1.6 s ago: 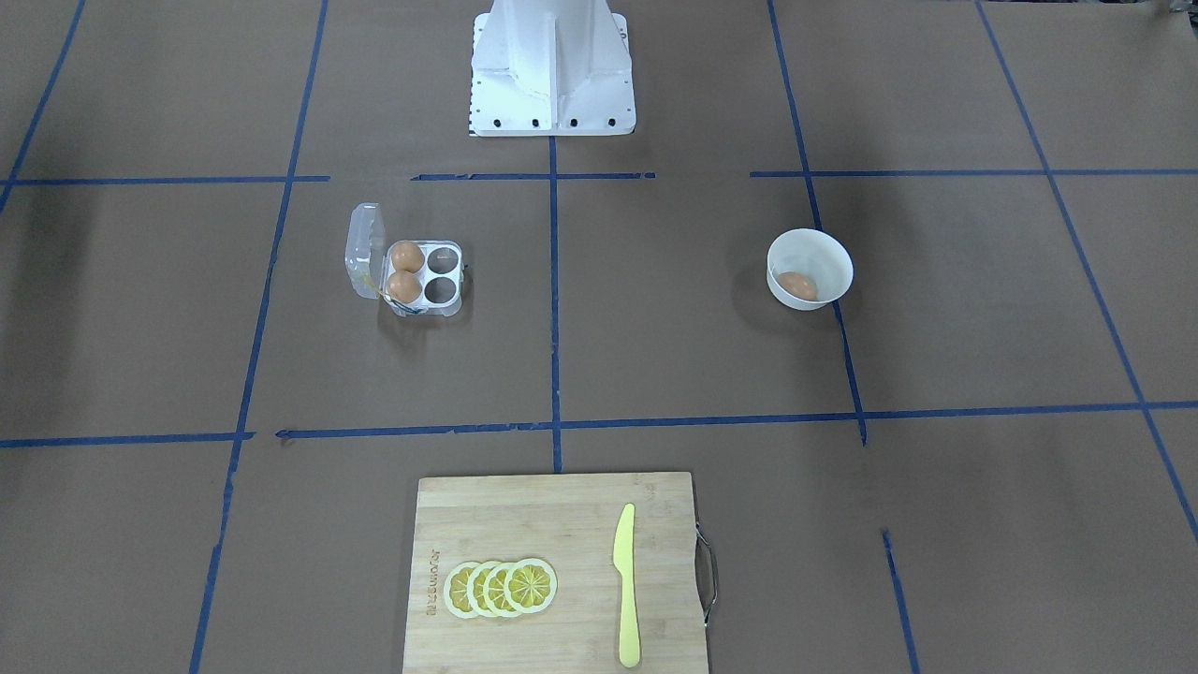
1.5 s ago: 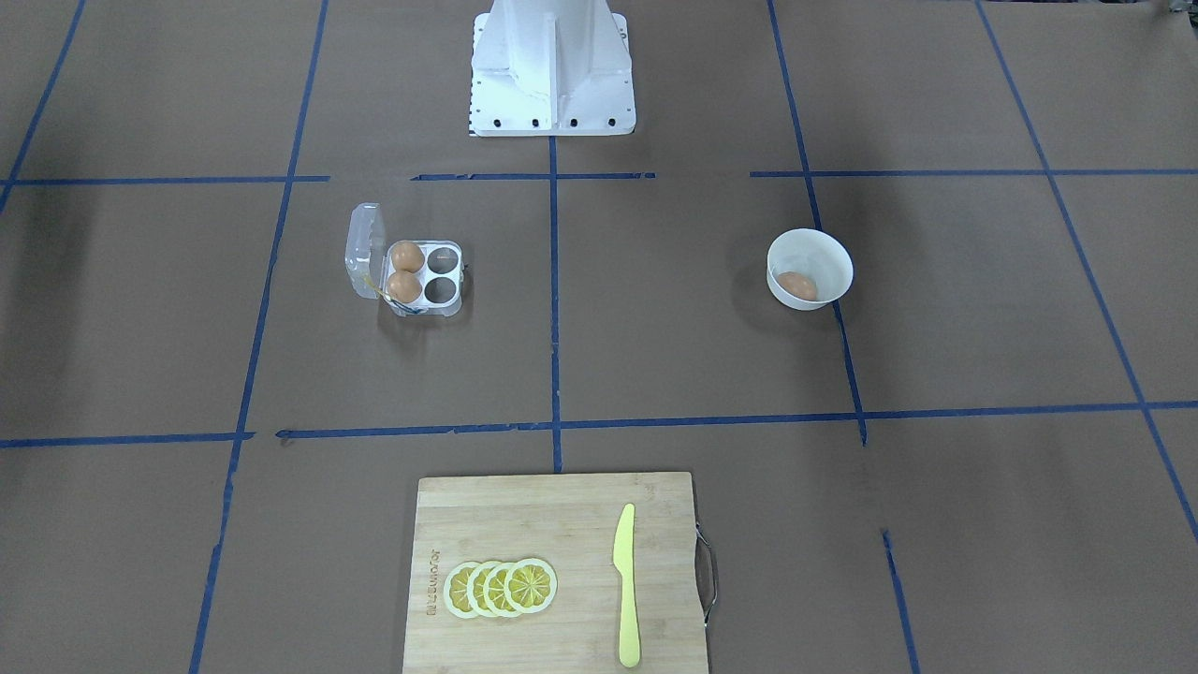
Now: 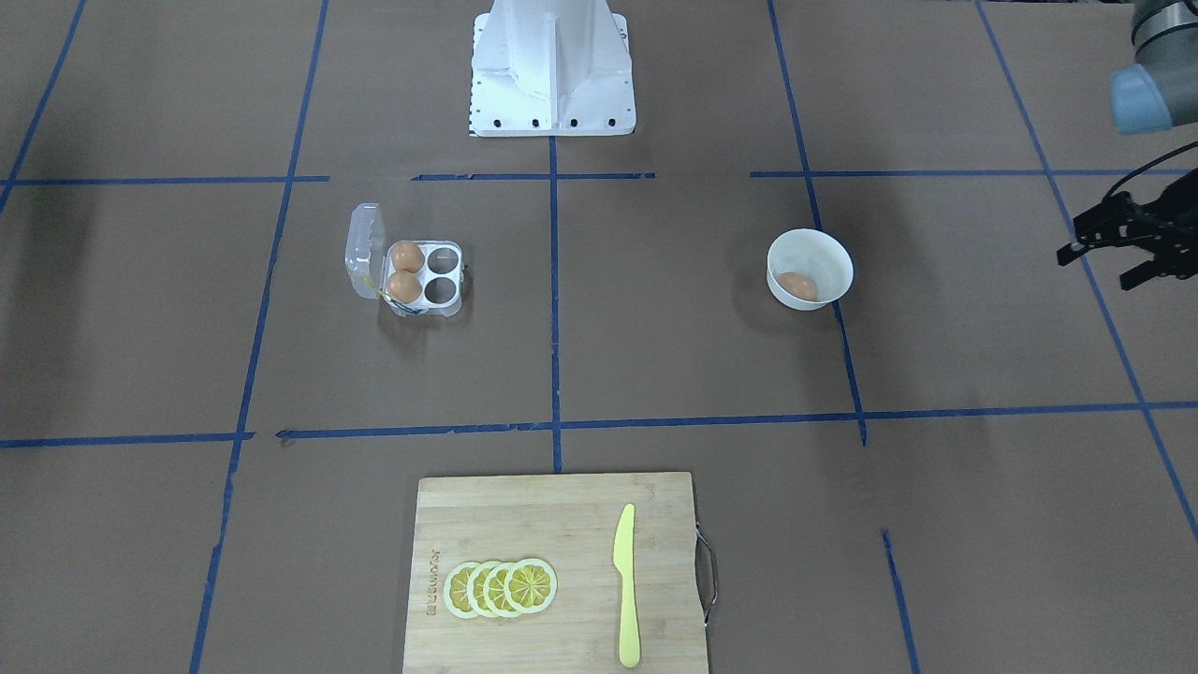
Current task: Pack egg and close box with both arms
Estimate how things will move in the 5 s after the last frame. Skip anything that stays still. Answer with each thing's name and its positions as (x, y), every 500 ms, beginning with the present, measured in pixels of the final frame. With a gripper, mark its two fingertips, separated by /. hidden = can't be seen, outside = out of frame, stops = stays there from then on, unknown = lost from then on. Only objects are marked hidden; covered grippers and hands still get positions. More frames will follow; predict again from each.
robot's left gripper: (1119, 286)/(1060, 263) (956, 285)/(904, 285) (875, 285)/(832, 304) (837, 271)/(802, 293) (820, 263)/(788, 284) (812, 261)/(780, 283) (812, 260)/(781, 281) (816, 260)/(785, 281) (820, 259)/(790, 281) stops

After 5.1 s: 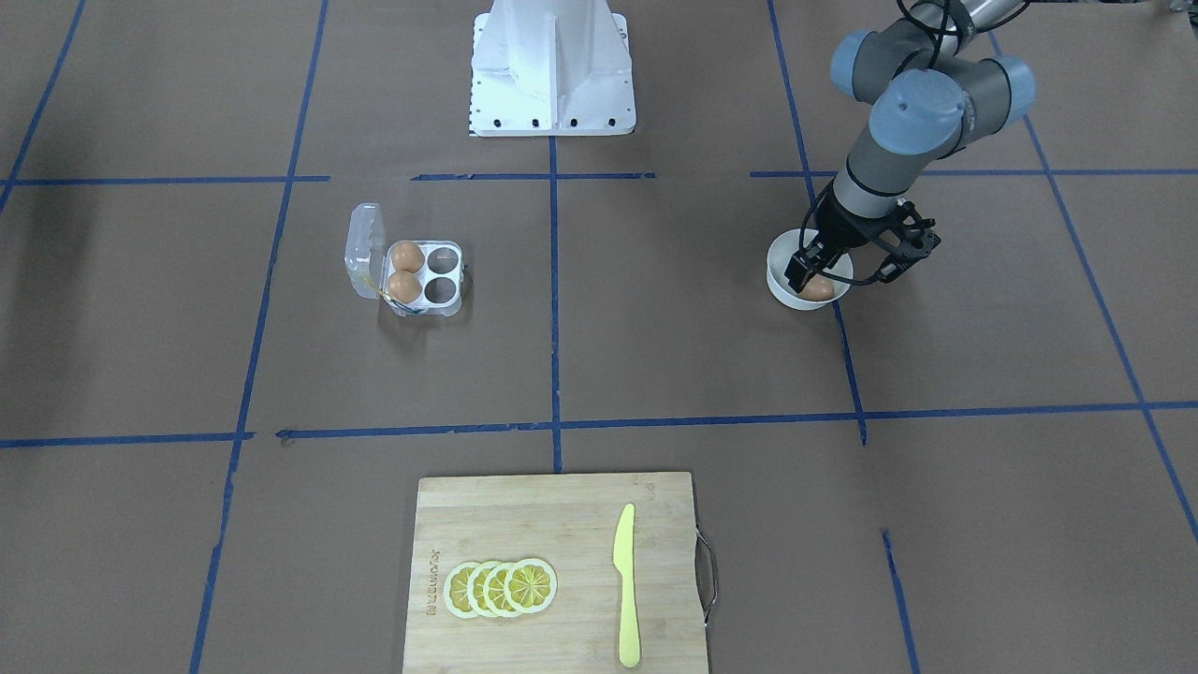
brown egg: (814, 286) (818, 288) (820, 288) (820, 288) (821, 286) (823, 283) (758, 283) (676, 284) (595, 284) (513, 275) (445, 269)
robot's left gripper: (824, 267)/(794, 289) (827, 272)/(798, 293) (829, 274)/(799, 294) (828, 275)/(800, 294) (825, 277)/(802, 293) (824, 275)/(802, 291) (819, 252)/(797, 267) (748, 261)/(722, 275) (602, 274)/(571, 284) (489, 269)/(456, 275) (454, 260)/(422, 264)

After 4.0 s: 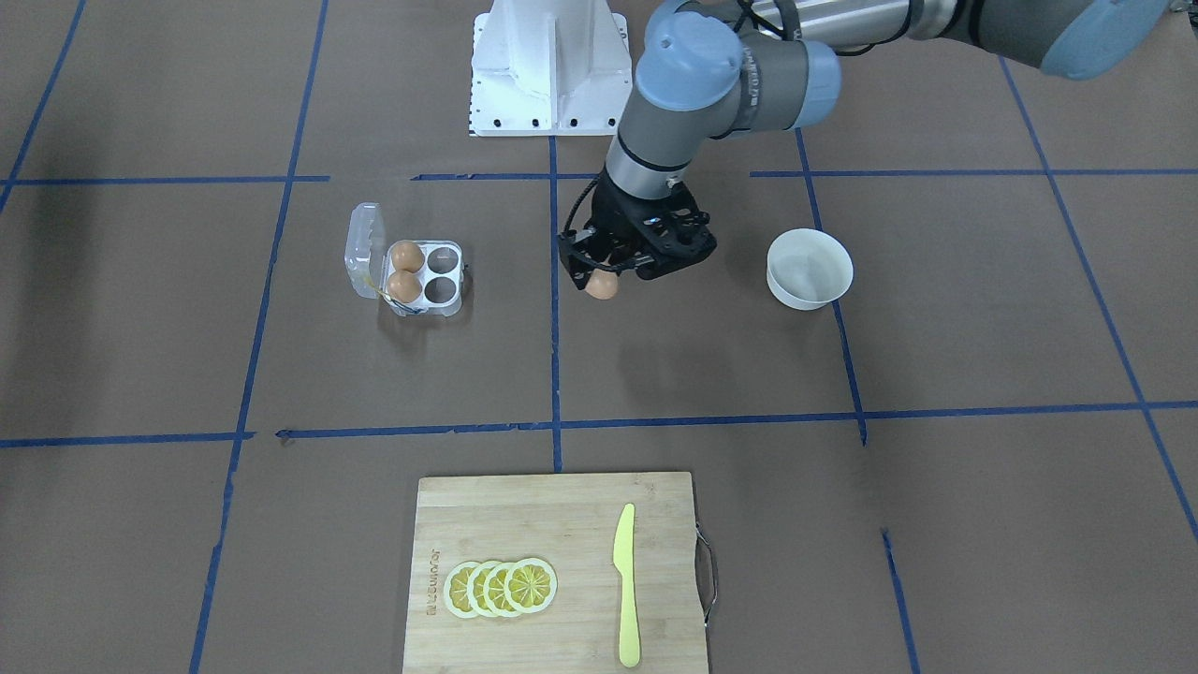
brown egg: (601, 285) (520, 276) (445, 268) (442, 276) (438, 283) (436, 288) stops
robot's left gripper: (613, 275)/(583, 285) (495, 270)/(462, 276) (455, 260)/(423, 264) (448, 261)/(417, 265) (451, 265)/(418, 269) (466, 263)/(407, 271) (541, 290)/(483, 293) (706, 314)/(647, 310) (806, 342)/(745, 336) (943, 346)/(880, 335) (1113, 334)/(1042, 318)
robot's right gripper: outside outside outside outside outside outside (51, 284)/outside (267, 293)/(207, 302) (464, 251)/(406, 259) (474, 242)/(412, 248) (267, 265)/(202, 269)

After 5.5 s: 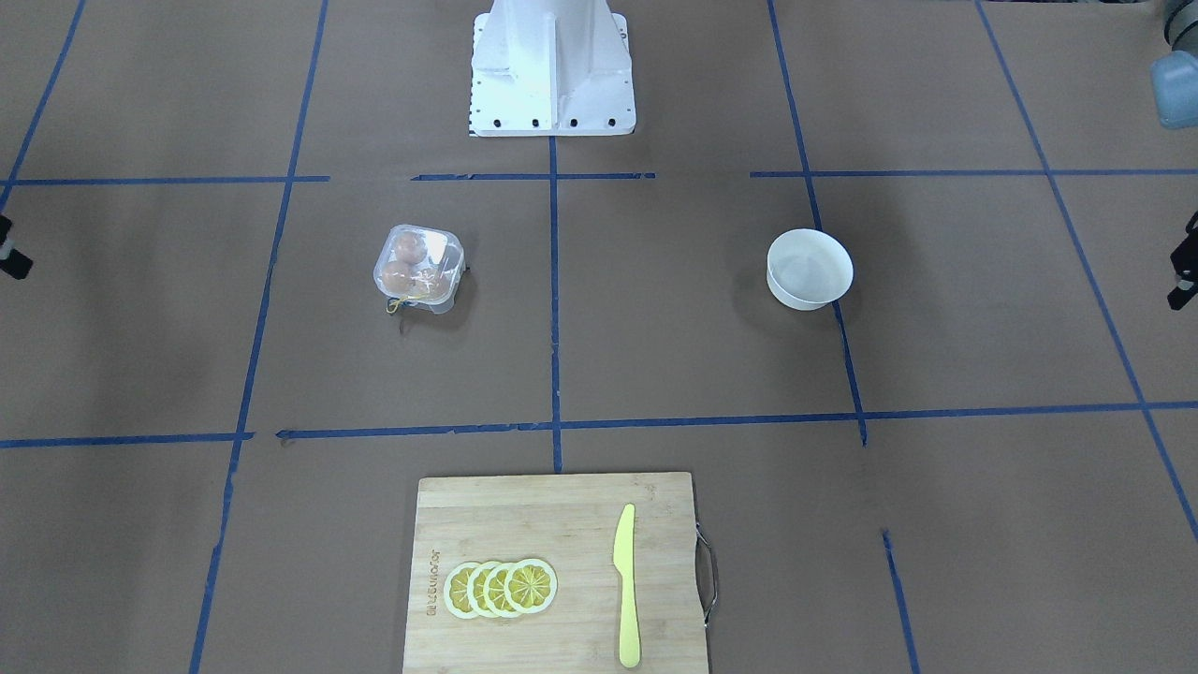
robot's left gripper: outside/(1172, 308) outside outside outside outside outside outside outside outside outside outside
robot's right gripper: (32, 271)/outside outside outside outside outside outside stops

